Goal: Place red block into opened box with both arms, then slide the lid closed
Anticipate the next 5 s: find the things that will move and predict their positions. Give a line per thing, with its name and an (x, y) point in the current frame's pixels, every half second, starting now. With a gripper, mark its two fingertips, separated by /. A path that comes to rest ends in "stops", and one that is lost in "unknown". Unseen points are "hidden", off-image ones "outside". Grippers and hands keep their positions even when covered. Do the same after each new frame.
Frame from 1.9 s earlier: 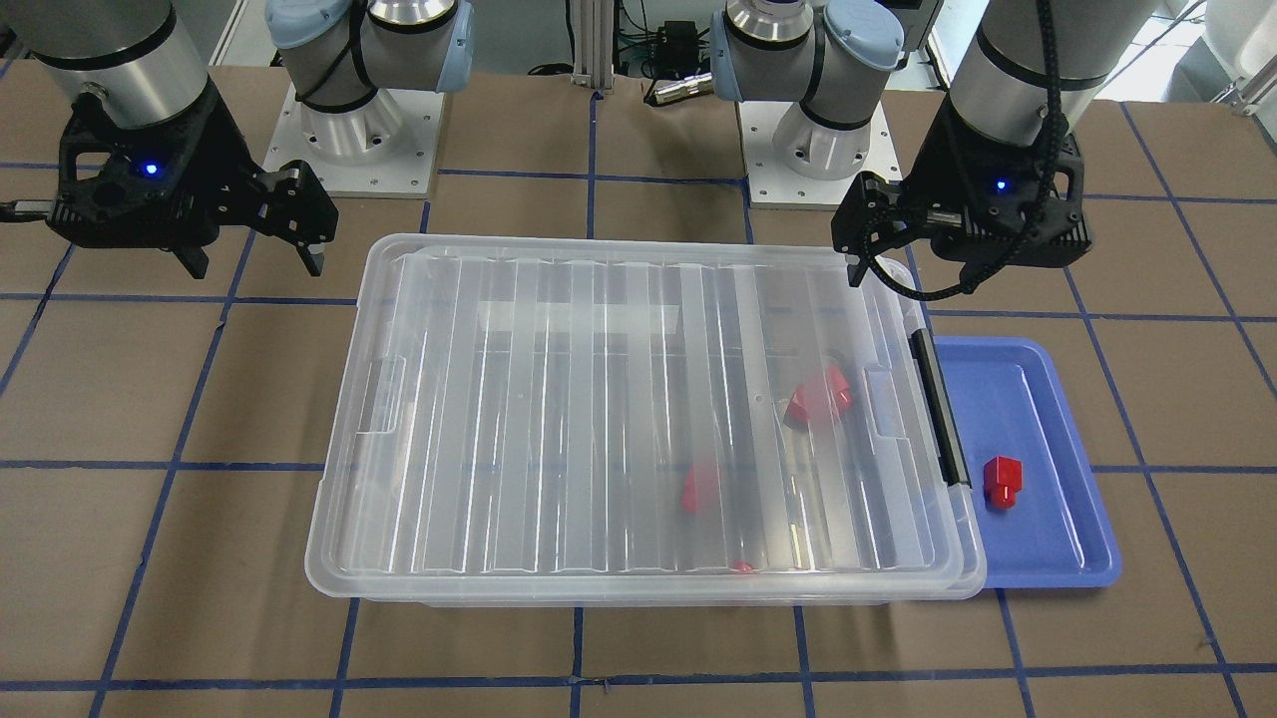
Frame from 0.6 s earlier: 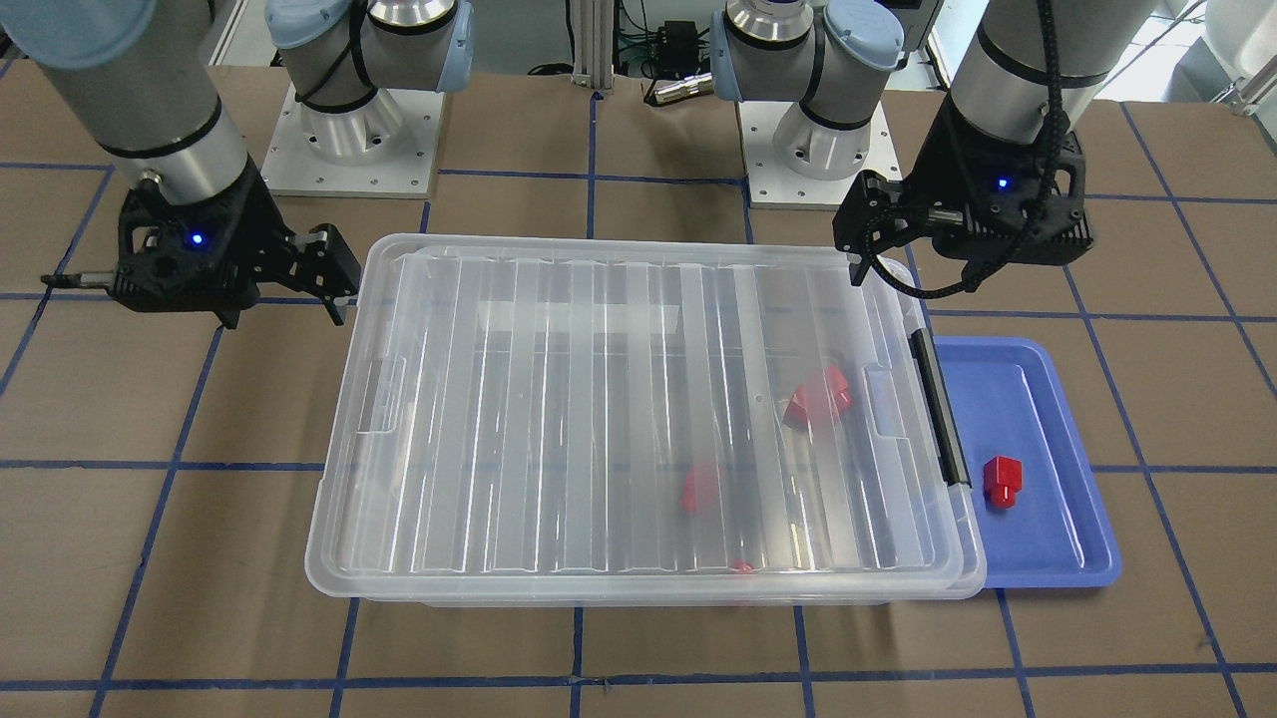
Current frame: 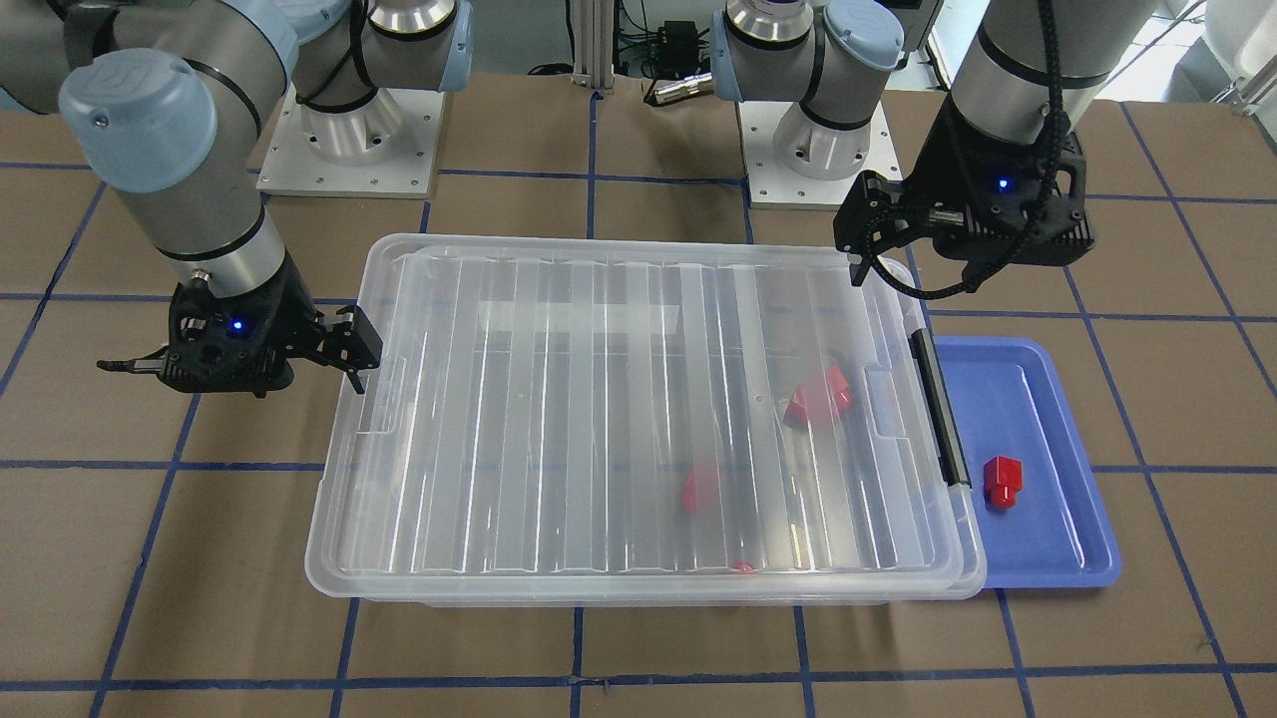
clear plastic lid: (636, 407) (629, 407) (582, 406) (502, 404) (442, 403) stops
robot's left gripper: (960, 286)/(858, 280) (961, 285)/(858, 279) (960, 285)/(858, 279) (960, 286)/(858, 280) (961, 286)/(858, 280) (967, 285)/(864, 279) (1067, 321)/(968, 312) (1078, 433)/(995, 411) (1066, 472)/(994, 446) (1044, 494)/(976, 470) (1024, 491)/(983, 477)
robot's right gripper: (358, 388)/(268, 391) (359, 409)/(269, 412) (307, 408)/(211, 404) (213, 402)/(111, 388) (159, 394)/(56, 379) (157, 384)/(50, 370) (258, 299)/(142, 293) (330, 272)/(223, 267) stops

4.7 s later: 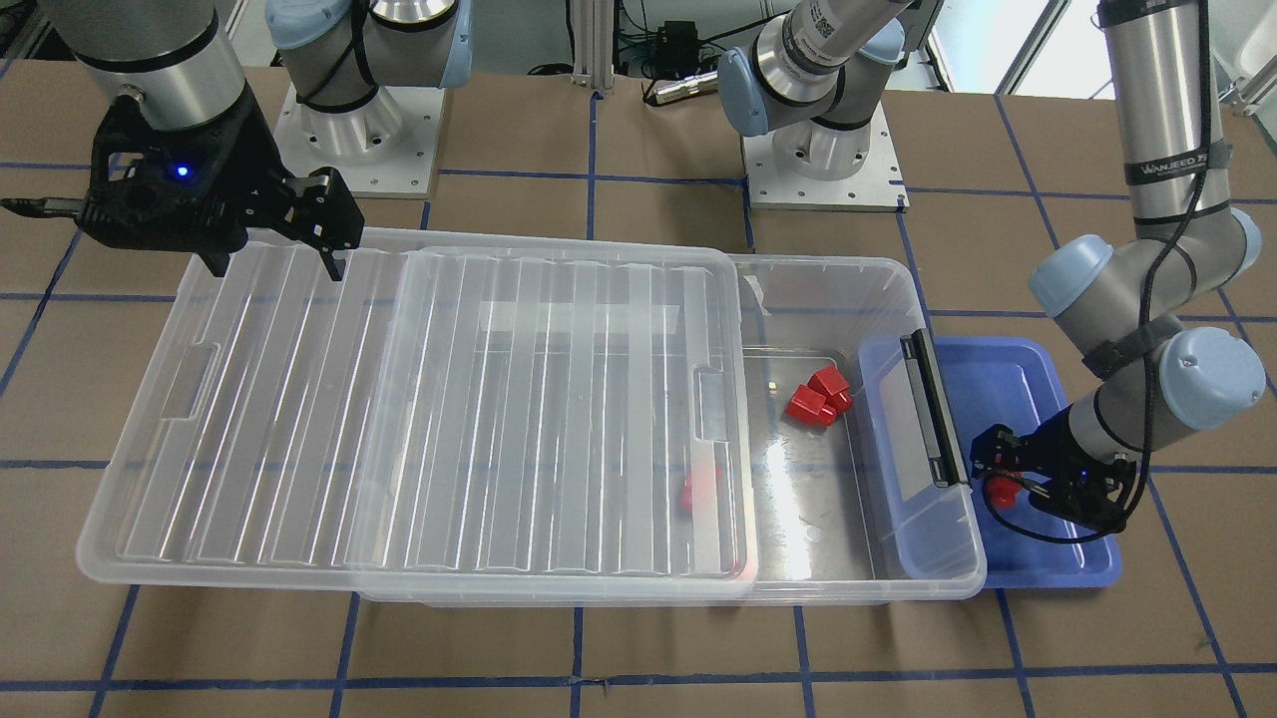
clear plastic lid: (433, 403) (433, 403) (433, 403) (433, 403) (433, 403) (433, 403) (433, 403) (433, 403) (434, 403) (438, 403) (463, 405)
red block: (1002, 481) (1019, 474) (1037, 467) (1041, 461) (968, 465) (895, 468) (837, 474) (818, 487) (804, 497) stops
robot's left gripper: (1037, 495)/(974, 472) (1017, 487)/(991, 479) (1056, 487)/(1027, 478) (1051, 452)/(1017, 441) (909, 435)/(875, 430) (862, 458)/(830, 454) (842, 467)/(813, 464) (828, 479)/(800, 476) (876, 468)/(801, 463) (913, 402)/(817, 394) (946, 288)/(839, 277)
robot's right gripper: (336, 275)/(229, 270) (335, 275)/(228, 270) (335, 276)/(228, 271) (335, 276)/(228, 271) (331, 276)/(224, 270) (330, 277)/(223, 271) (321, 279)/(214, 273) (205, 289)/(96, 282) (81, 320)/outside (121, 363)/(26, 359) (169, 367)/(77, 369)

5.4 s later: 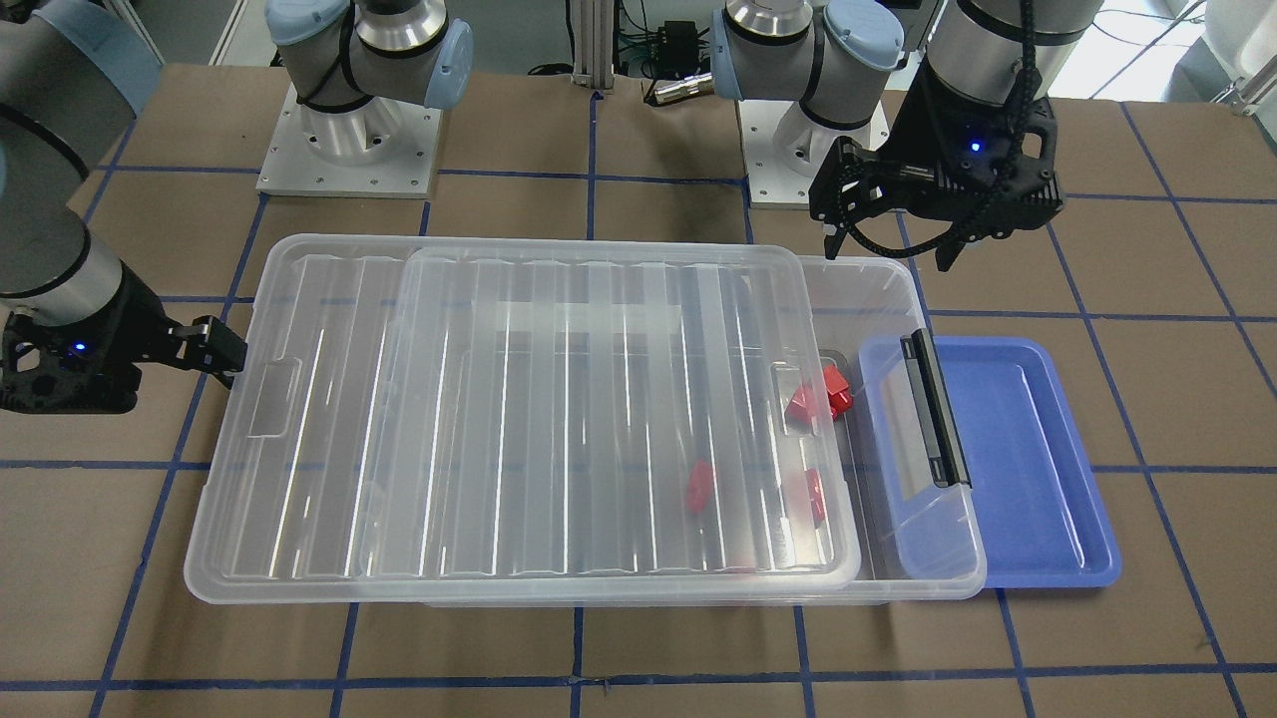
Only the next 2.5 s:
clear plastic lid: (529, 411) (595, 410) (642, 409) stops
robot's right gripper: (232, 381)/(140, 382) (329, 385)/(238, 386) (330, 385)/(236, 387) (310, 312)/(199, 313) (359, 268)/(254, 261) (359, 268)/(255, 260)

